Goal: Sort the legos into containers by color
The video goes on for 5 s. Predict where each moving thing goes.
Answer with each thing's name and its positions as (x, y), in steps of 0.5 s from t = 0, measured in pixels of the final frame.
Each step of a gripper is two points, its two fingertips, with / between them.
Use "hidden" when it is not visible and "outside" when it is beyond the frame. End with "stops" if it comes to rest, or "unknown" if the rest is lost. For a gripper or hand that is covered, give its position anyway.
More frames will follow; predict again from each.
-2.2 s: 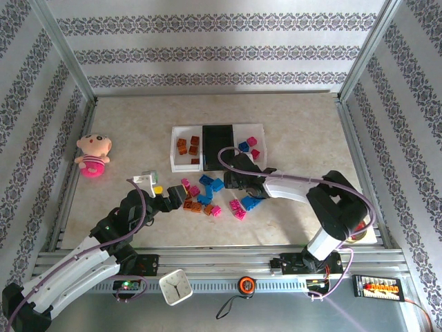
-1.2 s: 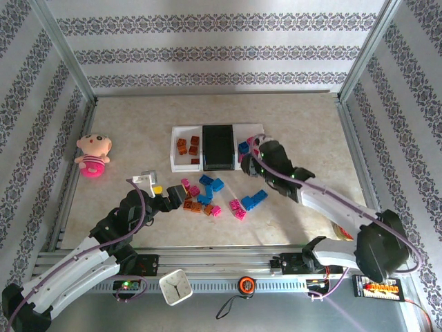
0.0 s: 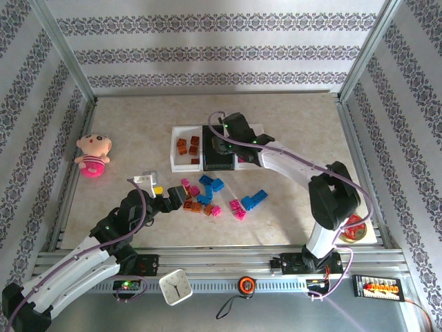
white and black three-bin tray: (218, 147) (218, 147) (218, 147) (218, 147) (218, 147) (217, 147) (216, 147) (216, 149) (213, 151) (210, 153) (210, 153)
blue lego brick: hidden hidden hidden (222, 146) (222, 146) (220, 145) (219, 145) (220, 147) (217, 148) (214, 149) (213, 149)
blue lego brick: hidden hidden hidden (244, 147) (244, 147) hidden hidden hidden hidden (235, 144) (235, 144)
pink lego brick: (185, 183) (185, 183) (185, 183) (185, 183) (185, 183) (185, 183) (185, 183) (185, 183) (185, 193) (186, 203) (186, 203)
orange lego brick: (188, 196) (188, 196) (188, 196) (188, 196) (188, 196) (188, 196) (188, 196) (188, 196) (182, 208) (175, 220) (175, 220)
orange lego brick: (188, 205) (188, 205) (188, 205) (188, 205) (188, 205) (188, 205) (188, 205) (188, 205) (184, 219) (181, 233) (181, 233)
robot's left gripper: (163, 188)/(184, 187) (162, 188)/(183, 187) (162, 188)/(183, 187) (161, 188)/(182, 187) (161, 188)/(182, 186) (161, 188)/(182, 187) (162, 189)/(183, 187) (162, 189)/(184, 187) (164, 188)/(185, 186) (167, 183)/(183, 180) (162, 174)/(174, 170)
robot's right gripper: (219, 141)/(226, 139) (215, 143)/(229, 138) (239, 144)/(253, 141) (243, 146)/(255, 142) (241, 147)/(253, 142) (240, 145)/(250, 141) (240, 148)/(249, 145) (240, 148)/(249, 146) (238, 150)/(249, 147) (238, 152)/(247, 150) (237, 148)/(247, 146)

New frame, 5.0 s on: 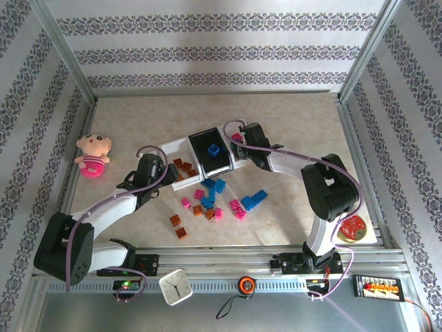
white and black three-bin tray: (210, 153) (210, 152) (210, 152) (211, 151) (213, 150) (217, 147) (224, 142) (224, 142) (224, 142) (222, 143) (220, 144)
blue lego brick: (213, 149) (213, 149) (213, 149) (214, 148) (216, 147) (220, 145) (227, 140) stops
blue lego brick: (235, 144) hidden hidden hidden (236, 137) (235, 135) (222, 147) (219, 146) (217, 145) (215, 146) (213, 147)
pink lego brick: (236, 137) hidden hidden hidden (239, 135) (243, 135) (253, 132) (253, 132) (253, 132) (252, 135) (252, 137)
pink lego brick: hidden hidden (239, 155) (240, 154) (241, 153) (243, 151) hidden hidden (252, 149) (250, 151) (249, 153)
robot's left gripper: (162, 174)/(174, 170) (166, 170)/(175, 167) (168, 170)/(175, 168) (170, 168)/(176, 166) (170, 165)/(176, 163) (172, 159)/(179, 158) (177, 142)/(187, 139) (165, 158)/(179, 153) (163, 175)/(177, 170) (162, 178)/(176, 173) (165, 183)/(179, 179)
robot's right gripper: (237, 148)/(247, 146) (233, 143)/(243, 144) (234, 142)/(241, 144) (237, 142)/(237, 142) (241, 140)/(241, 140) (249, 130)/(249, 130) (230, 146)/(230, 146) (219, 141)/(230, 139) (263, 130)/(280, 135) (255, 140)/(271, 145) (250, 154)/(267, 157)

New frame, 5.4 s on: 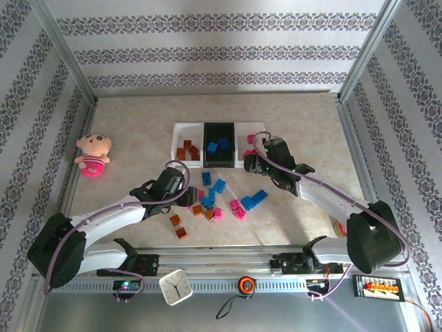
blue lego brick: (248, 203) (248, 203) (248, 203) (248, 203) (248, 203) hidden hidden hidden hidden (222, 156) (222, 156)
pink lego brick: (186, 203) hidden hidden hidden (253, 146) (253, 146) (253, 146) (253, 146) hidden hidden hidden
robot's left gripper: (181, 192)/(194, 193) (180, 201)/(191, 203) (187, 200)/(194, 201) (242, 146)/(249, 147) (246, 136)/(259, 138) (195, 154)/(214, 155) (177, 171)/(197, 171) (173, 174)/(193, 174) (164, 185)/(185, 184) (173, 213)/(189, 213) (169, 219)/(184, 219)
robot's right gripper: (249, 160)/(267, 161) (251, 162)/(269, 163) (254, 162)/(273, 163) (265, 169)/(284, 172) (261, 181)/(280, 183) (236, 197)/(252, 192) (243, 201)/(252, 198) (237, 180)/(243, 178) (215, 137)/(223, 135) (217, 145)/(233, 142) (228, 161)/(244, 158)

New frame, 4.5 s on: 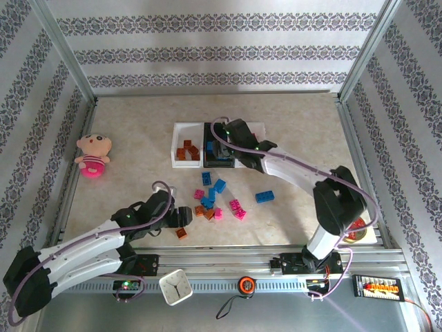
robot's left gripper: (173, 214)/(189, 214) (169, 219)/(183, 219) (170, 209)/(186, 209) (165, 188)/(182, 187) (170, 185)/(177, 185) (185, 144)/(192, 143) (180, 136)/(199, 133) (174, 167)/(195, 162) (172, 164)/(192, 159) (168, 179)/(187, 175) (169, 203)/(187, 202)
robot's right gripper: (217, 146)/(234, 143) (228, 161)/(244, 158) (230, 162)/(247, 160) (232, 163)/(248, 161) (235, 162)/(252, 161) (236, 175)/(252, 172) (256, 184)/(276, 184) (256, 195)/(279, 195) (256, 198)/(271, 197) (223, 156)/(236, 154) (210, 138)/(229, 135)

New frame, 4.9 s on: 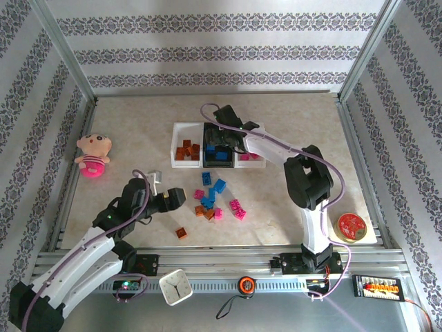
pink lego brick: (235, 205) (235, 205) (235, 205) (235, 205) (235, 205) hidden hidden hidden hidden (241, 142) (241, 142)
orange lego brick: (181, 233) hidden hidden hidden hidden (192, 137) stops
robot's left gripper: (167, 196)/(184, 194) (175, 224)/(193, 227) (177, 230)/(187, 233) (178, 193)/(187, 194) (183, 141)/(192, 140) (180, 130)/(197, 127) (168, 175)/(184, 173) (166, 197)/(181, 192) stops
robot's right gripper: (212, 138)/(228, 136) (215, 141)/(236, 138) (227, 156)/(248, 154) (240, 167)/(261, 167) (242, 183)/(263, 181) (232, 210)/(249, 202) (231, 205)/(237, 202) (245, 149)/(251, 148) (238, 145)/(256, 143) (236, 210)/(253, 202) (237, 215)/(244, 211)

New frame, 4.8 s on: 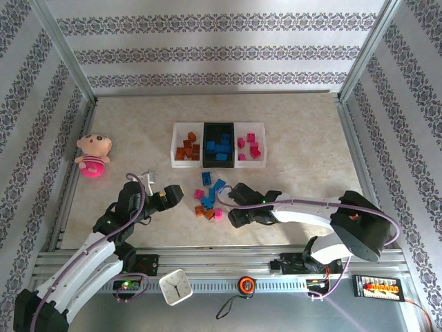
blue lego brick: (220, 185) (220, 185) (220, 185) (220, 185) (220, 185) hidden hidden (216, 137) stops
robot's left gripper: (165, 195)/(182, 190) (165, 195)/(182, 190) (165, 195)/(182, 190) (164, 195)/(181, 189) (164, 196)/(180, 191) (164, 196)/(180, 191) (164, 197)/(181, 192) (172, 196)/(187, 193) (194, 185)/(209, 186) (203, 179)/(214, 181) (210, 174)/(216, 175)
robot's right gripper: (234, 218)/(247, 211) (241, 183)/(247, 182) (243, 138)/(258, 138) (219, 177)/(237, 176) (215, 182)/(232, 185) (227, 182)/(233, 183) (228, 162)/(233, 163) (211, 141)/(228, 140) (228, 158)/(246, 157) (235, 158)/(253, 158) (239, 167)/(257, 168)

